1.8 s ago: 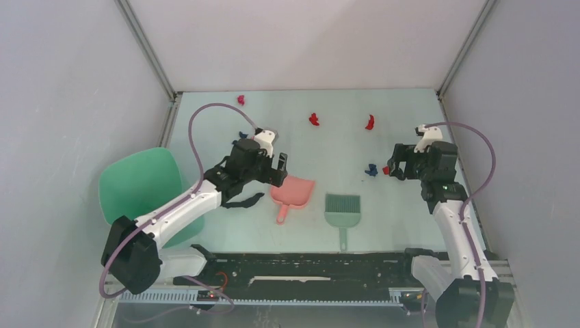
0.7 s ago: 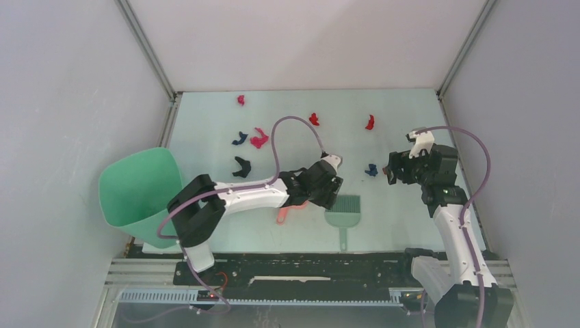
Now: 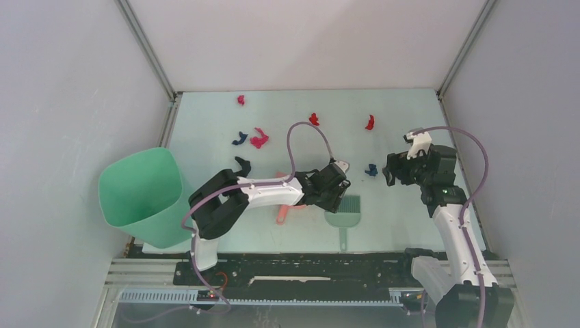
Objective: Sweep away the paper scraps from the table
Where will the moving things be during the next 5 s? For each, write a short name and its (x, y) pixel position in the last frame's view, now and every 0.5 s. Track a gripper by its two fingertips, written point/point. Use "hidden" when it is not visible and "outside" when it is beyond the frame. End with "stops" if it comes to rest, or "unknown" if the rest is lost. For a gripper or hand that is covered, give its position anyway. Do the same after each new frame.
green hand brush: (343, 217) (341, 218) (331, 198) (327, 184) (334, 179) (351, 180) (356, 180) (356, 175) (347, 167) (343, 173) (339, 175)
robot's left gripper: (326, 202)/(337, 207) (332, 205)/(332, 205) (333, 187)/(333, 187) (330, 172)/(330, 172) (337, 157)/(337, 157) (358, 160)/(358, 160) (360, 161)/(360, 161) (360, 154)/(360, 154) (348, 149)/(348, 149) (334, 153)/(334, 153) (330, 154)/(330, 154)
robot's right gripper: (384, 170)/(408, 163) (381, 172)/(404, 164) (375, 185)/(390, 175) (368, 188)/(378, 180) (360, 181)/(360, 183) (360, 178)/(357, 185) (362, 180)/(359, 184) (371, 180)/(368, 181) (356, 192)/(368, 177) (342, 172)/(359, 159) (335, 176)/(348, 162)

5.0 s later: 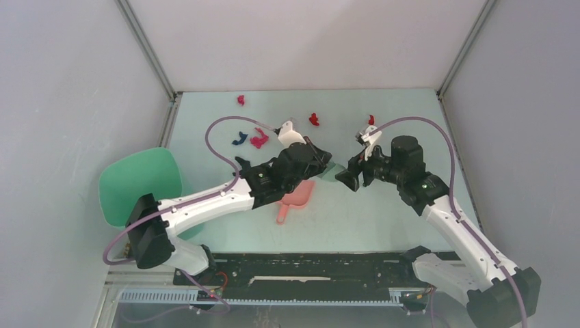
green hand brush: (338, 175) (335, 181) (332, 196) (330, 213) (330, 215) (326, 214) (322, 204) (318, 204) (315, 214) (315, 222) (321, 225)
robot's left gripper: (330, 154)/(330, 154) (330, 155)/(330, 155) (302, 154)/(324, 161) (309, 194)/(320, 210) (328, 215)/(330, 219) (329, 218)/(329, 218) (318, 202)/(318, 202) (313, 195)/(315, 197) (299, 186)/(307, 204) (315, 220)/(316, 223) (322, 229)/(322, 229)
robot's right gripper: (335, 176)/(347, 162) (335, 173)/(336, 172) (342, 194)/(342, 194) (340, 211)/(340, 211) (341, 208)/(341, 208) (346, 210)/(346, 197) (348, 211)/(348, 201) (348, 206)/(348, 206) (343, 220)/(343, 220) (343, 224)/(343, 224) (345, 222)/(345, 208)

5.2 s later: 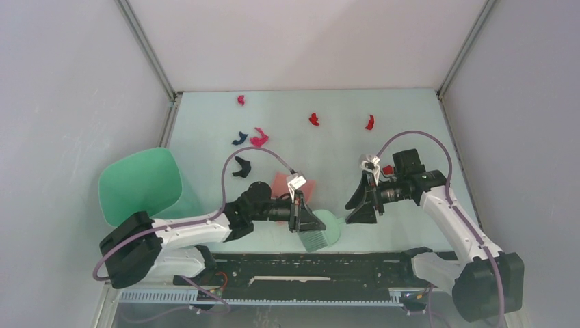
green hand brush: (324, 227) (327, 223) (328, 223) (330, 220) (337, 208) (344, 194) (347, 190) (350, 188) (369, 170) (400, 142) (379, 157)
pink dustpan: (293, 195) (293, 195) (293, 195) (293, 195) (293, 195) (293, 195) (293, 195) (298, 195) (314, 194) (330, 199) (336, 207)
robot's left gripper: (325, 226)/(325, 226) (331, 221)/(331, 221) (331, 219)/(331, 219) (331, 218)/(331, 218) (304, 201)/(319, 207) (273, 210)/(291, 216) (278, 215)/(289, 219) (281, 216)/(286, 218) (293, 214)/(298, 217) (306, 215)/(311, 218) (312, 219)/(316, 223)
robot's right gripper: (346, 220)/(345, 207) (347, 216)/(346, 206) (349, 212)/(348, 206) (349, 210)/(348, 209) (353, 197)/(353, 197) (361, 186)/(361, 186) (362, 186)/(362, 185) (363, 185)/(363, 185) (381, 166)/(382, 165) (403, 140)/(404, 140) (382, 153)/(383, 152)

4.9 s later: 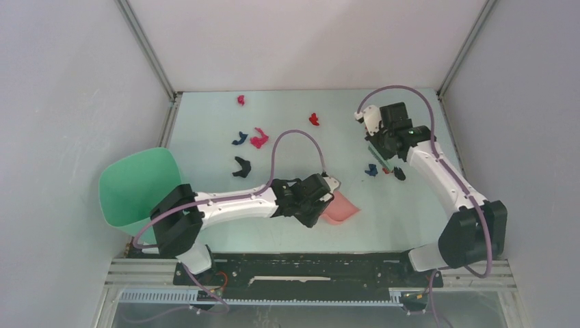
green hand brush: (382, 155) (366, 171) (370, 191) (401, 229) (416, 211) (438, 171) (425, 165) (374, 177) (366, 185) (377, 163) (396, 119)
pink dustpan: (334, 207) (342, 207) (341, 207) (334, 208) (333, 208) (334, 210) (341, 216) (346, 212) (349, 206) stops
blue paper scrap: (371, 169) (362, 180) hidden hidden hidden hidden (337, 207) hidden hidden hidden hidden
small red paper scrap: (387, 169) (382, 172) (374, 183) (374, 185) (374, 185) (374, 185) (373, 186) (362, 194) (346, 207) stops
black paper scrap: (399, 173) (399, 173) (399, 173) (399, 173) (399, 173) (399, 173) (394, 175) (368, 191) (352, 212) (352, 211) (356, 217)
robot's left gripper: (311, 219)/(315, 222) (318, 219)/(322, 223) (316, 220)/(320, 224) (310, 221)/(314, 225) (308, 221)/(312, 225) (307, 224)/(311, 228) (314, 227)/(317, 231) (318, 224)/(322, 228) (315, 221)/(323, 230) (319, 218)/(327, 228) (323, 222)/(326, 227)
robot's right gripper: (384, 151)/(385, 150) (364, 168)/(364, 167) (381, 175)/(382, 175) (408, 223)/(408, 223) (422, 199)/(423, 199) (443, 167)/(444, 166) (428, 158)/(429, 157) (374, 175)/(374, 174) (377, 175)/(378, 175) (390, 157)/(390, 157) (404, 114)/(405, 114)

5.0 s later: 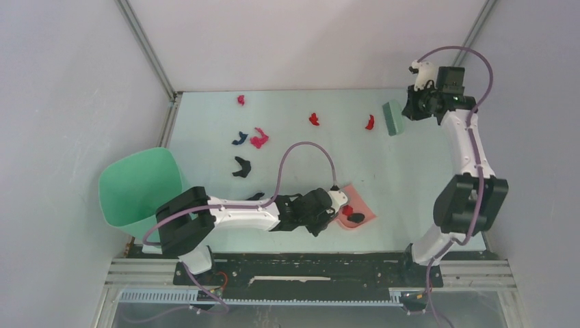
green hand brush: (398, 116) (381, 103) (367, 127) (357, 161) (353, 177) (384, 157) (383, 176) (379, 176) (377, 178) stops
pink dustpan: (350, 209) (349, 210) (350, 211) (347, 209) (348, 208) (342, 197) (330, 180) (286, 167) (240, 163) (215, 158) (185, 145)
blue paper scrap: hidden hidden hidden hidden hidden hidden hidden (270, 169) (225, 168) (201, 166) (177, 161)
small red paper scrap: (346, 210) (345, 211) (346, 212) (343, 209) (344, 208) (339, 200) (325, 182) (281, 169) (237, 166) (214, 163) (186, 154)
black paper scrap: (356, 217) (354, 217) (355, 219) (352, 216) (354, 214) (348, 205) (338, 187) (295, 175) (251, 169) (227, 165) (199, 151)
long red paper scrap: (370, 122) (370, 125) (372, 138) (356, 179) (350, 202) (344, 194) (332, 176) (287, 162) (240, 158) (215, 154) (186, 145)
robot's left gripper: (322, 222)/(326, 227) (318, 221)/(325, 229) (322, 225)/(325, 229) (317, 225)/(321, 229) (322, 224)/(326, 227) (317, 218)/(321, 221) (305, 205)/(309, 208) (267, 197)/(273, 199) (228, 198)/(233, 198) (213, 194)/(219, 194) (195, 184)/(200, 182)
robot's right gripper: (404, 112)/(405, 112) (379, 98)/(380, 98) (368, 125)/(368, 124) (362, 153)/(363, 153) (361, 168)/(362, 167) (401, 149)/(402, 149) (395, 172)/(396, 172) (392, 172)/(393, 172) (389, 174)/(390, 173) stops

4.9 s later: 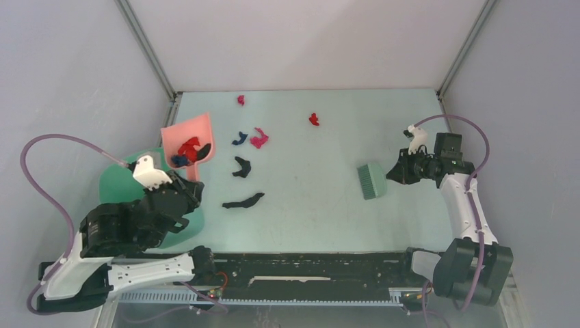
green hand brush: (376, 179) (376, 180) (376, 181) (376, 181) (376, 182) (377, 182) (378, 182) (379, 182) (379, 181) (327, 182) (254, 196)
pink dustpan: (189, 145) (166, 148) (161, 152) (164, 154) (166, 158) (164, 154) (162, 144) (166, 127) (222, 122) (224, 134) (220, 132)
blue paper scrap: (179, 160) (163, 166) (159, 169) (162, 173) (166, 178) hidden hidden hidden hidden hidden hidden
small red paper scrap: (189, 153) (167, 157) (156, 163) (158, 167) (164, 170) hidden hidden hidden hidden hidden hidden
black paper scrap: (203, 151) (180, 150) hidden hidden hidden hidden hidden hidden hidden hidden hidden
long red paper scrap: (189, 145) (166, 148) (159, 157) (158, 162) (162, 166) hidden hidden hidden hidden hidden hidden
robot's left gripper: (197, 184)/(202, 182) (182, 183)/(186, 180) (178, 183)/(179, 179) (182, 182)/(181, 178) (186, 181)/(184, 177) (185, 179)/(182, 175) (183, 173)/(182, 169) (190, 165)/(193, 162) (224, 161)/(230, 161) (223, 175)/(229, 175) (217, 173)/(223, 173)
robot's right gripper: (388, 175)/(389, 175) (388, 176)/(388, 176) (388, 176)/(389, 176) (388, 177)/(389, 177) (388, 177)/(389, 177) (389, 178)/(390, 178) (391, 178)/(392, 177) (391, 177)/(392, 177) (392, 177)/(392, 177) (342, 175)/(342, 174) (265, 180)/(265, 180)

